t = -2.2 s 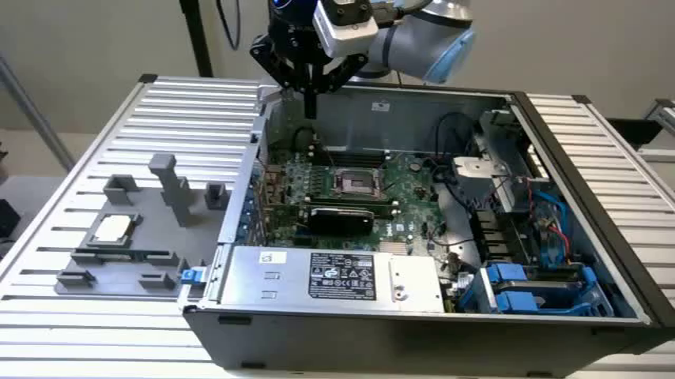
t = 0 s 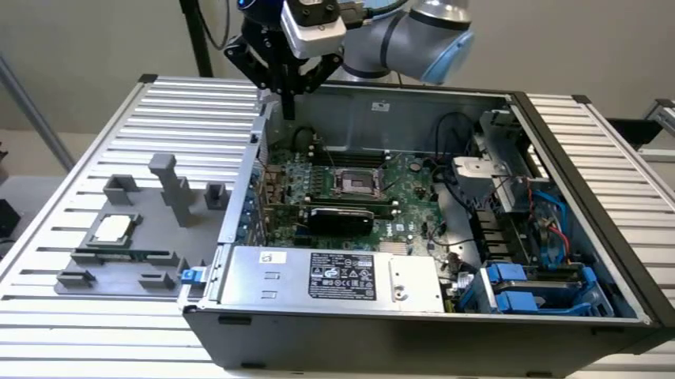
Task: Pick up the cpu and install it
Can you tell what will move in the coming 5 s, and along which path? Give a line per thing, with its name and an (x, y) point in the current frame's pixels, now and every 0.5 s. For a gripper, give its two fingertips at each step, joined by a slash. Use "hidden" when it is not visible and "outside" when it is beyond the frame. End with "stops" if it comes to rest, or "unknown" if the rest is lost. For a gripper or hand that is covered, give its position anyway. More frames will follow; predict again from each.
gripper: (290, 119)/(290, 119) (272, 120)/(271, 120) (253, 121)/(253, 121) (235, 122)/(234, 122) (216, 123)/(216, 123) (198, 125)/(198, 125) (180, 126)/(179, 126) (163, 129)/(162, 129) (146, 134)/(146, 134) (131, 139)/(130, 139) (115, 144)/(115, 144)

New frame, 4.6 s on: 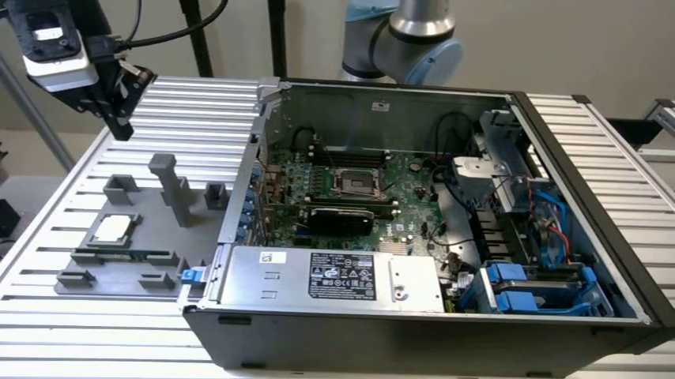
gripper: (128, 140)/(127, 140) (113, 146)/(112, 145) (98, 151)/(97, 151) (88, 155)/(87, 155) (85, 157)/(84, 157) (85, 157)/(84, 157) (85, 157)/(84, 157) (86, 158)/(83, 157) (94, 158)/(75, 157) (100, 157)/(67, 155) (107, 161)/(63, 158)

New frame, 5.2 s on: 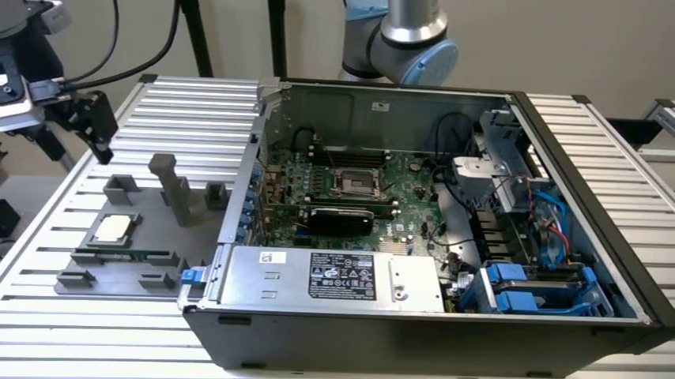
gripper: (108, 163)/(64, 160) (110, 169)/(67, 166) (112, 175)/(69, 172) (114, 181)/(71, 178) (115, 187)/(73, 184) (117, 193)/(75, 191) (119, 199)/(77, 196) (120, 204)/(79, 202) (122, 210)/(81, 207) (124, 214)/(84, 212) (126, 218)/(87, 216)

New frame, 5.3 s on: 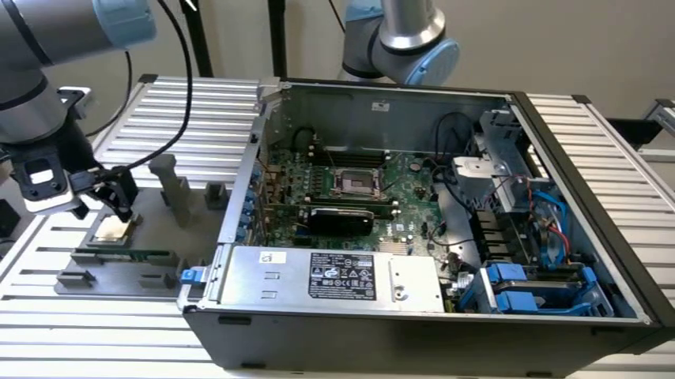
gripper: (128, 221)/(88, 218) (130, 224)/(91, 222) (132, 228)/(93, 225) (134, 230)/(96, 228) stops

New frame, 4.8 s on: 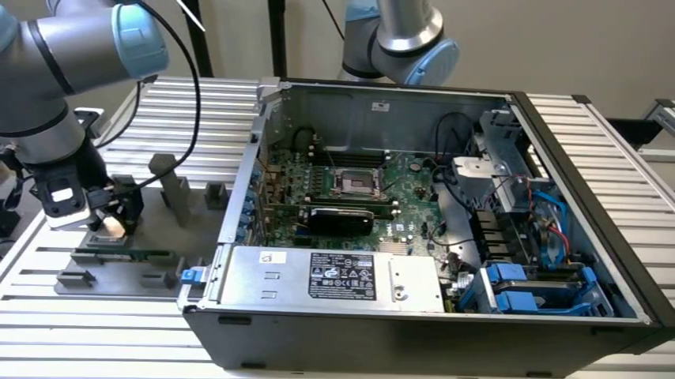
silver square CPU: (113, 228) (113, 228) (113, 228) (113, 228) (113, 228) (113, 228) (113, 228) (113, 228) (111, 225) (105, 219) (99, 210)
gripper: (133, 233)/(100, 230) (133, 233)/(100, 230) (130, 233)/(103, 231) (130, 233)/(103, 231) (131, 233)/(102, 231) (133, 232)/(100, 230) (132, 232)/(99, 230) (130, 233)/(102, 231) (129, 231)/(101, 229) (126, 226)/(97, 224) (120, 217)/(91, 215)

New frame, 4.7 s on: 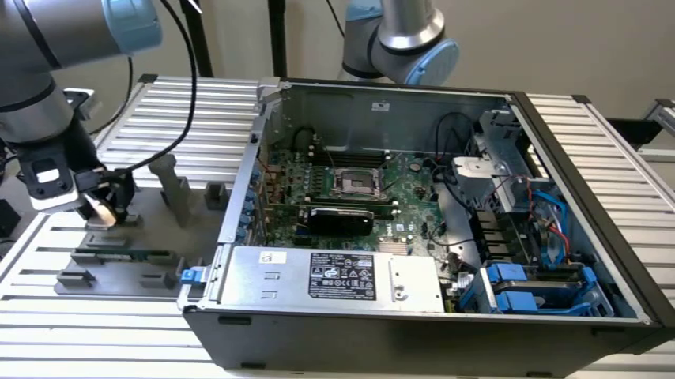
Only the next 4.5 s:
silver square CPU: (103, 216) (96, 207) (91, 197) (88, 185) (85, 174) (82, 163) (84, 151) (95, 137) (107, 123) (119, 109)
gripper: (124, 222)/(95, 220) (118, 213)/(88, 211) (112, 203)/(81, 201) (106, 192)/(74, 190) (101, 181)/(68, 179) (101, 169)/(67, 167) (110, 156)/(75, 154) (121, 143)/(84, 140) (133, 128)/(95, 126) (147, 115)/(108, 112)

